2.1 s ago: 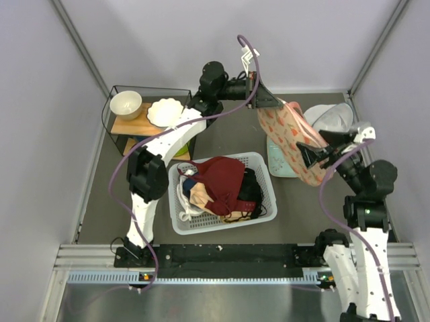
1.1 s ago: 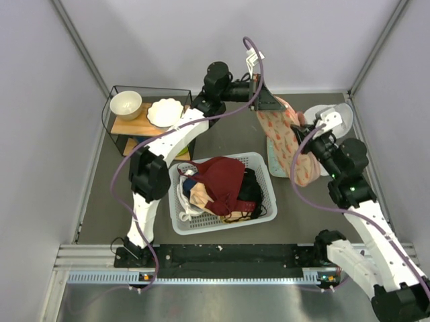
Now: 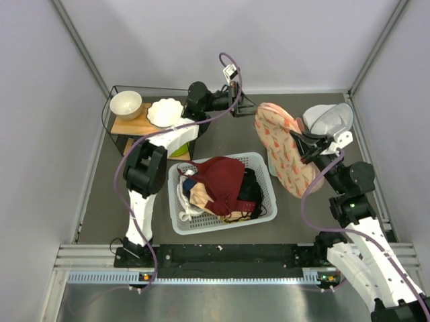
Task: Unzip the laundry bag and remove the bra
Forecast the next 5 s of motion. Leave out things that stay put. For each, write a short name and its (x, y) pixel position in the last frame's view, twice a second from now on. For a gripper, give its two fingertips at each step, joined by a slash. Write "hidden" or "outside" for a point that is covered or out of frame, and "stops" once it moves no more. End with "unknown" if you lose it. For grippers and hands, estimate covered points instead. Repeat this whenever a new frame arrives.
peach patterned laundry bag: (288, 150) (293, 151) (299, 164) (298, 176) (299, 176) (299, 176) (306, 180) (309, 189) (306, 187) (304, 184) (307, 188)
bright red bra: hidden hidden hidden hidden hidden hidden (307, 186) (312, 191) (310, 192) (314, 190) (327, 179)
robot's left gripper: (264, 111)/(264, 111) (257, 107)/(266, 102) (270, 147)/(281, 150) (281, 173)/(294, 180) (288, 175)/(305, 187) (298, 178)/(301, 181) (291, 174)/(291, 174) (285, 167)/(285, 167) (280, 167)/(280, 167) (276, 162)/(276, 162) (285, 171)/(285, 171)
robot's right gripper: (292, 129)/(292, 129) (308, 128)/(309, 128) (311, 148)/(311, 148) (311, 155)/(311, 156) (313, 154)/(313, 154) (314, 154)/(314, 154) (316, 151)/(331, 165) (318, 163)/(336, 180) (310, 178)/(328, 195) (318, 190)/(322, 193) (336, 174)/(336, 174)

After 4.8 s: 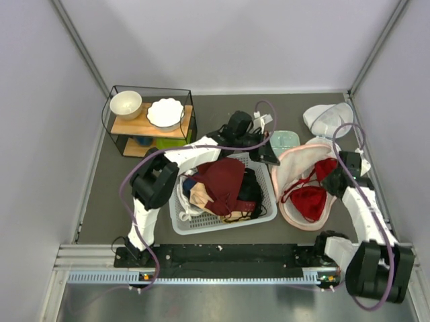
bright red bra: (314, 190) (351, 159) (357, 134) (316, 141) (261, 161) (250, 182) (249, 179) (249, 181) (249, 183) (250, 187) (252, 191)
robot's left gripper: (280, 165)/(280, 165) (305, 169)/(305, 169) (295, 181)/(305, 183) (246, 136)/(255, 143) (189, 122)/(207, 127) (179, 128)/(197, 128) (179, 128)/(197, 128) (181, 128)/(198, 129) (185, 125)/(201, 125) (187, 129)/(202, 128) (187, 129)/(202, 128)
robot's right gripper: (326, 187)/(326, 187) (367, 146)/(367, 146) (376, 118)/(376, 118) (321, 126)/(321, 126) (261, 145)/(262, 145) (254, 175)/(254, 175) (248, 183)/(248, 183) (249, 184)/(250, 184) (249, 163)/(264, 163) (242, 167)/(248, 166) (245, 176)/(253, 176)

